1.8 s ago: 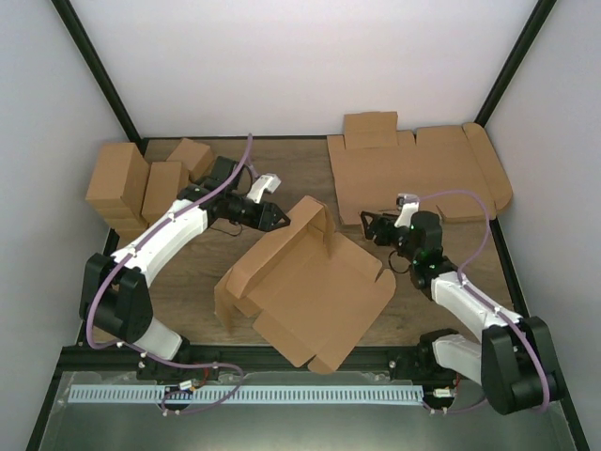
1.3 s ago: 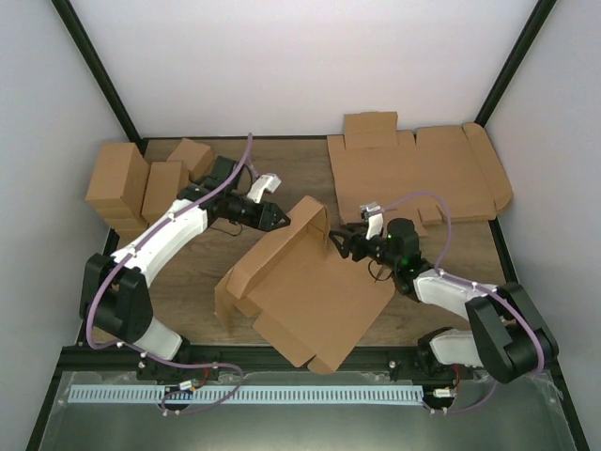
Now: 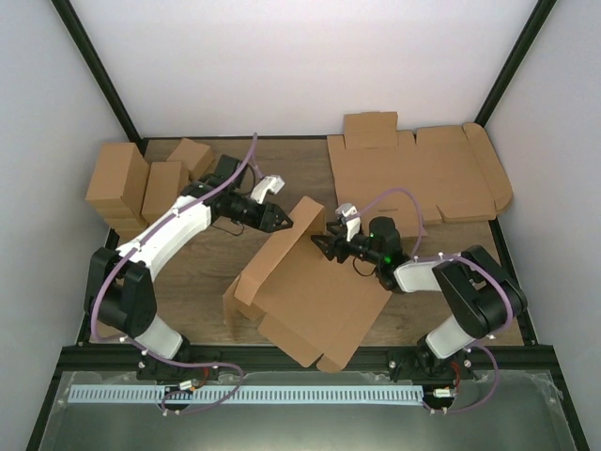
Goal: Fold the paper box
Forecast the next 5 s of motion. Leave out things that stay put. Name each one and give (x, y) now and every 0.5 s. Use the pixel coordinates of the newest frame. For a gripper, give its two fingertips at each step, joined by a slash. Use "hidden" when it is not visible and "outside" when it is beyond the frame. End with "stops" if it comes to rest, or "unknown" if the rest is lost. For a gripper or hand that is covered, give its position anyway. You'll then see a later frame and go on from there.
robot's right gripper: (311, 237)/(324, 225) (312, 238)/(325, 223) (319, 231)/(337, 214) (357, 212)/(381, 207) (334, 227)/(352, 221) (315, 226)/(329, 216) (309, 223)/(317, 216) (311, 215)/(314, 213) (305, 221)/(320, 212) (308, 224)/(318, 218) (311, 219)/(311, 218)

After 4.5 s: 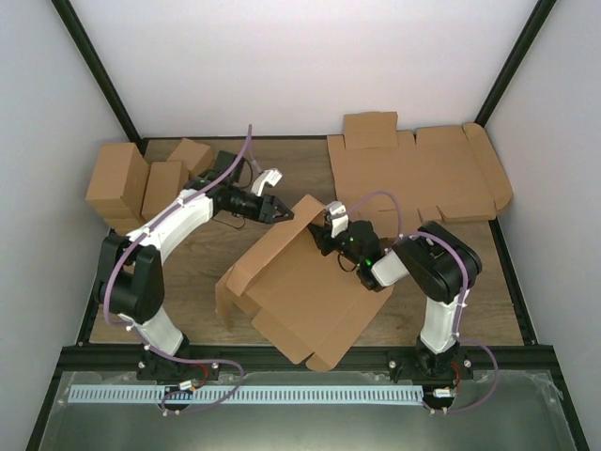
brown cardboard mailer box: (303, 284) (299, 280) (296, 262) (296, 232) (307, 208) (317, 200) (303, 200) (288, 206) (275, 213) (267, 219) (264, 225)
robot's left gripper: (286, 215)/(292, 216) (281, 212)/(289, 214) (251, 176)/(275, 188) (204, 179)/(232, 189) (207, 207)/(236, 210) (228, 213)/(250, 215) (252, 220)/(252, 220) (229, 206)/(230, 206) (227, 210)/(227, 211) (226, 211)/(227, 212) (223, 214)/(225, 214)
robot's right gripper: (308, 224)/(317, 218) (312, 218)/(312, 218) (333, 211)/(333, 211) (356, 205)/(357, 205) (370, 193)/(371, 194) (380, 193)/(380, 194) (374, 197)/(374, 198) (348, 210)/(361, 219) (341, 243)/(358, 249) (333, 236)/(354, 238) (349, 214)/(371, 217)

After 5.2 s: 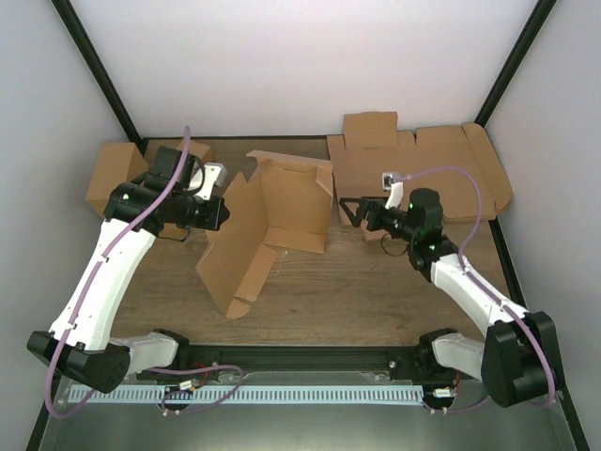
robot's left gripper: (224, 214)/(227, 214) (228, 214)/(233, 215) (223, 199)/(246, 205) (187, 158)/(212, 154) (219, 182)/(236, 174) (228, 171)/(232, 169) (250, 176)/(251, 175) (259, 176)/(260, 175) stops
robot's right gripper: (341, 200)/(362, 199) (331, 187)/(348, 182) (329, 184)/(345, 181) (329, 185)/(345, 182) (328, 186)/(344, 182) (327, 187)/(343, 183) (327, 188)/(342, 184) (326, 188)/(341, 184) (326, 189)/(341, 185) (328, 187)/(344, 183) (334, 178)/(353, 171)

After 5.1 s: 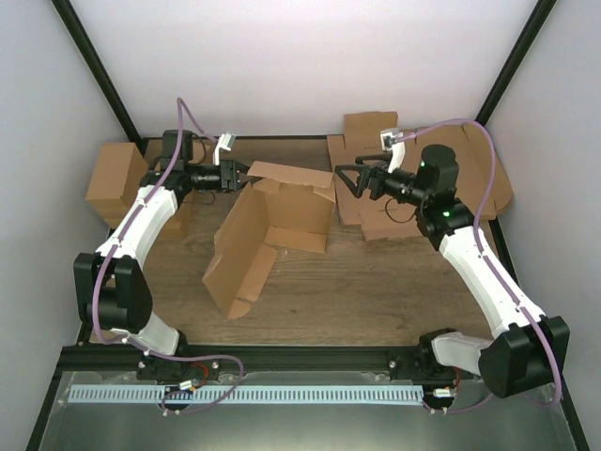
robot's left gripper: (259, 177)/(261, 176) (259, 177)/(261, 176) (259, 177)/(261, 176) (253, 173)/(258, 171) (227, 172)/(244, 174) (229, 192)/(245, 195) (234, 194)/(244, 195) (241, 194)/(247, 194) (247, 194)/(251, 194) (247, 191)/(252, 192) (240, 176)/(253, 179)
robot's right gripper: (337, 168)/(357, 159) (306, 136)/(327, 122) (284, 175)/(300, 160) (285, 179)/(301, 162) (285, 182)/(304, 163) (275, 194)/(295, 172) (282, 200)/(302, 174) (281, 203)/(299, 176) (285, 198)/(300, 176) (290, 187)/(297, 177) (292, 181)/(297, 175)

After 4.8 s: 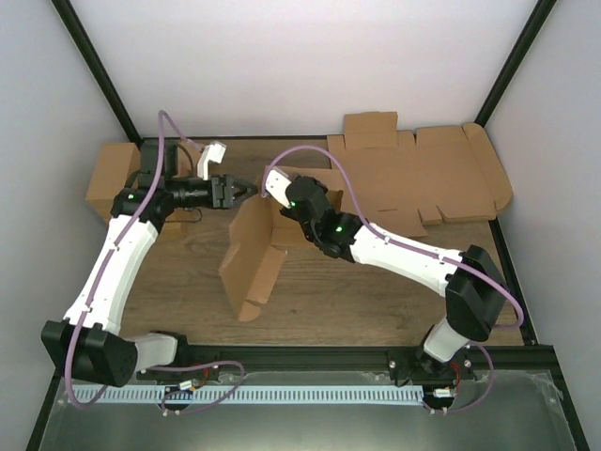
brown cardboard mailer box: (274, 231) (268, 223) (266, 205) (276, 232) (280, 243) stops
robot's left gripper: (246, 189)/(256, 189) (196, 133)/(220, 147) (185, 143)/(216, 150) (201, 176)/(230, 180) (208, 193)/(236, 198) stops
robot's right gripper: (291, 182)/(296, 176) (298, 168)/(302, 163) (320, 198)/(324, 196) (324, 248)/(329, 247) (320, 257)/(326, 254) (323, 261)/(329, 257) (329, 257)/(330, 256) (328, 258)/(336, 254) (325, 263)/(339, 257) (332, 271)/(341, 267) (335, 270)/(336, 269)

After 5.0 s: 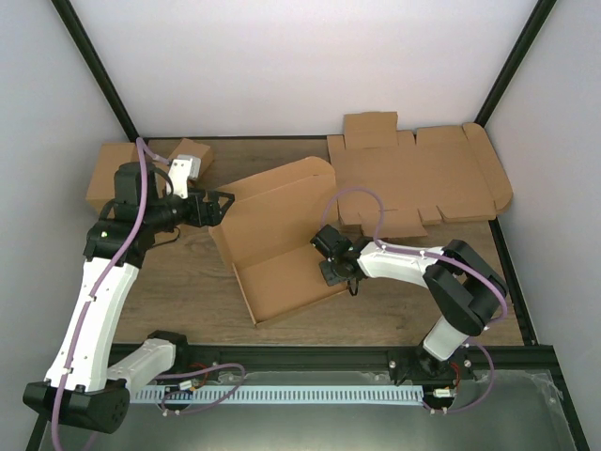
brown cardboard mailer box: (279, 240) (277, 230) (274, 220) (272, 212) (272, 212) (272, 213) (270, 215) (269, 216) (270, 218) (272, 201) (274, 210)
robot's left gripper: (205, 192)/(233, 197) (197, 191)/(229, 196) (194, 200)/(227, 203) (187, 214)/(220, 207) (196, 201)/(219, 197) (202, 192)/(215, 190) (208, 191)/(210, 191) (210, 191)/(210, 191) (212, 189)/(213, 189) (216, 172)/(216, 172) (221, 182)/(221, 182)
robot's right gripper: (335, 270)/(336, 269) (322, 253)/(329, 251) (324, 239)/(336, 237) (331, 189)/(356, 189) (321, 165)/(345, 159) (314, 161)/(332, 153) (317, 166)/(325, 163) (310, 177)/(316, 174) (316, 182)/(317, 182) (318, 169)/(318, 169) (320, 180)/(320, 180)

